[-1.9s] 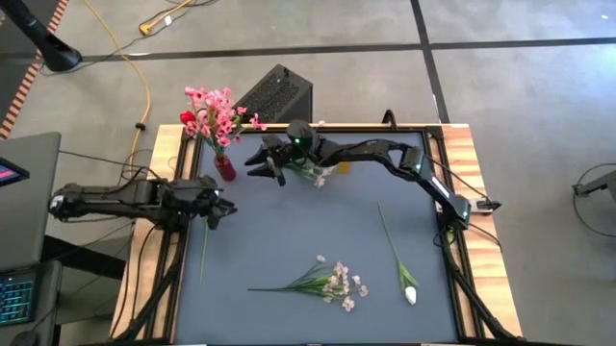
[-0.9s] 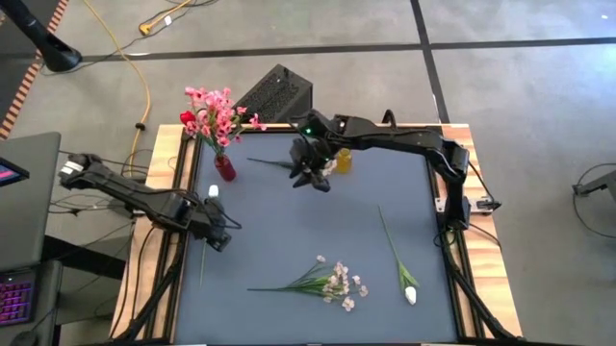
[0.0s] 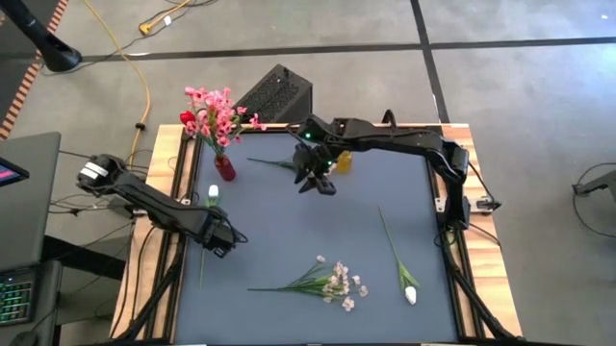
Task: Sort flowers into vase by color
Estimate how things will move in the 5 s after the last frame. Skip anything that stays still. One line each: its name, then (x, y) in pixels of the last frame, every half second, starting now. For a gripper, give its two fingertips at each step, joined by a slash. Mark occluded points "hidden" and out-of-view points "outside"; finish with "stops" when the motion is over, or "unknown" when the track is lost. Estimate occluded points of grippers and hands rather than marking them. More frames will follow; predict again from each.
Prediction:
white tulip: (208, 229) (208, 229) (221, 235) (247, 223) (273, 211) (286, 196) (290, 180) (291, 176) (291, 173) (294, 170) (314, 147)
robot's left gripper: (204, 236)/(210, 240) (200, 240)/(206, 245) (211, 246)/(211, 247) (238, 246)/(238, 246) (268, 232)/(268, 232) (288, 197)/(288, 197) (291, 198)/(291, 198) (291, 195)/(291, 195) (295, 188)/(295, 188) (294, 187)/(295, 188) (285, 180)/(288, 189)
robot's right gripper: (300, 193)/(296, 184) (300, 201)/(295, 192) (301, 202)/(296, 193) (312, 197)/(308, 188) (341, 178)/(340, 171) (323, 198)/(320, 191) (304, 207)/(299, 197) (298, 202)/(293, 187) (293, 198)/(290, 185) (292, 189)/(292, 188) (315, 164)/(315, 163)

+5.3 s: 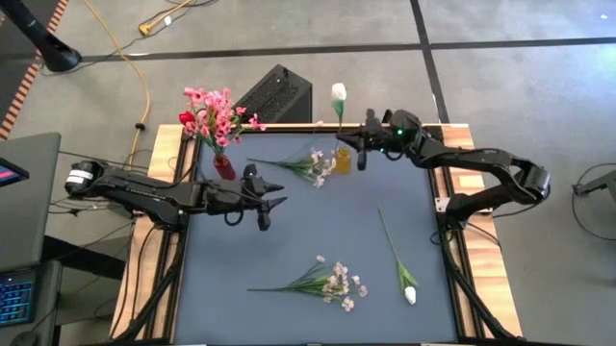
white tulip: (399, 261) (399, 261) (399, 261) (399, 261) (399, 261) (399, 261) (399, 261) (399, 261) (401, 259) (383, 233) (373, 192)
robot's left gripper: (284, 188)/(287, 197) (284, 189)/(287, 198) (284, 189)/(287, 198) (284, 189)/(287, 198) (285, 191)/(287, 200) (285, 193)/(287, 202) (287, 202)/(288, 212) stops
robot's right gripper: (335, 138)/(335, 137) (342, 131)/(342, 130) (344, 131)/(344, 130) (344, 140)/(345, 138) (348, 157)/(352, 147) (372, 196)/(373, 187) (382, 222)/(388, 215) (388, 240)/(396, 234) (388, 244)/(394, 241) (369, 230)/(369, 229) (357, 176)/(357, 175)

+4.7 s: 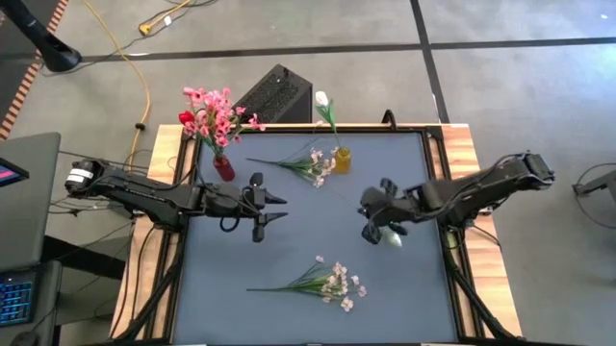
white tulip: (371, 217) (374, 175) (378, 133) (381, 100) (379, 102) (371, 107) (363, 112) (359, 114) (357, 118) (356, 123) (356, 125)
robot's left gripper: (287, 204)/(287, 213) (286, 200)/(287, 210) (284, 191)/(286, 200) stops
robot's right gripper: (359, 212)/(359, 212) (363, 157)/(363, 156) (375, 125)/(375, 124) (364, 119)/(364, 119) (367, 122)/(367, 122) (362, 125)/(362, 125) (355, 135)/(354, 135) (352, 135)/(349, 134) (349, 140)/(345, 139) (348, 147)/(337, 144) (350, 158)/(342, 152)

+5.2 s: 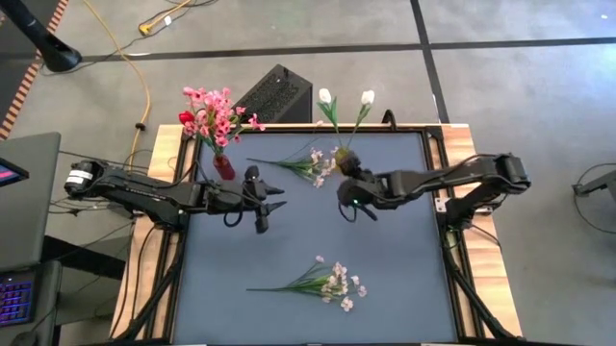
white blossom bunch: (301, 165) (301, 165) (301, 165) (301, 166) (299, 169) (293, 176) (298, 198) (303, 219) (325, 232) (337, 178) (349, 125)
robot's left gripper: (284, 192)/(286, 202) (290, 202)/(291, 211) (293, 173)/(294, 181) (287, 160)/(288, 167) (287, 167)/(288, 172) (280, 185)/(280, 185) (284, 203)/(284, 204) (280, 222)/(280, 222) (308, 233)/(308, 233) (330, 183)/(330, 183) (349, 146)/(349, 146)
robot's right gripper: (349, 168)/(343, 160) (353, 213)/(353, 199) (364, 237)/(364, 224) (366, 236)/(366, 225) (363, 237)/(363, 227) (363, 237)/(362, 227) (363, 237)/(362, 226) (363, 237)/(362, 227) (359, 238)/(358, 227) (357, 233)/(357, 222) (356, 224)/(356, 214)

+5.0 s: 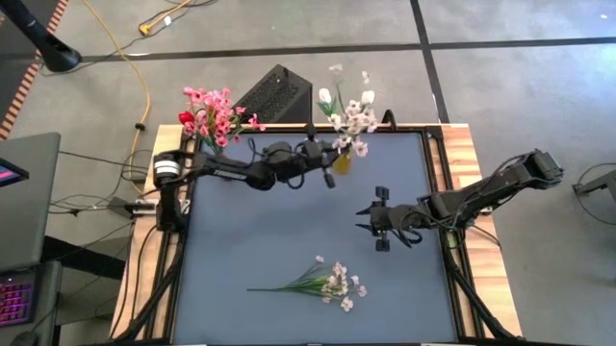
white blossom bunch: (349, 125) (352, 120) (355, 122) (358, 126) (361, 130) stops
robot's left gripper: (349, 146)/(349, 146) (353, 136)/(353, 136) (351, 138)/(351, 138) (348, 136)/(351, 141) (344, 141)/(348, 147) (342, 155)/(344, 162) (324, 196)/(325, 204) (299, 252)/(297, 260) (287, 290)/(286, 298) (290, 286)/(290, 293) (288, 276)/(288, 284)
robot's right gripper: (356, 224)/(356, 214) (355, 225)/(356, 214) (356, 226)/(356, 216) (356, 226)/(356, 216) (355, 226)/(356, 216) (356, 226)/(356, 216) (355, 226)/(355, 216) (351, 234)/(351, 224) (361, 260)/(358, 249) (368, 272)/(364, 261) (373, 275)/(368, 264)

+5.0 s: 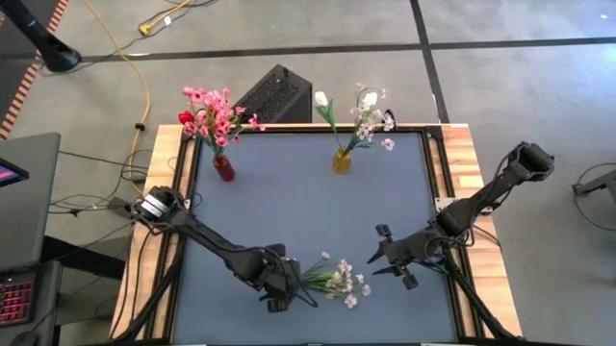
white blossom bunch: (321, 282) (321, 282) (321, 278) (344, 214) (368, 151) (353, 104) (347, 112) (344, 111) (342, 109) (344, 108) (351, 110)
robot's left gripper: (288, 276)/(288, 284) (287, 280)/(287, 288) (286, 283)/(286, 285) (312, 245)/(312, 245) (346, 179)/(346, 179) (343, 134)/(343, 134) (345, 141)/(346, 141) (344, 138)/(344, 138) (342, 136)/(342, 136) (345, 133)/(345, 133) (348, 135)/(348, 135)
robot's right gripper: (373, 275)/(368, 264) (373, 274)/(369, 263) (373, 274)/(369, 263) (375, 268)/(370, 258) (370, 255)/(367, 244) (373, 245)/(371, 234) (376, 231)/(375, 221) (374, 226)/(373, 215) stops

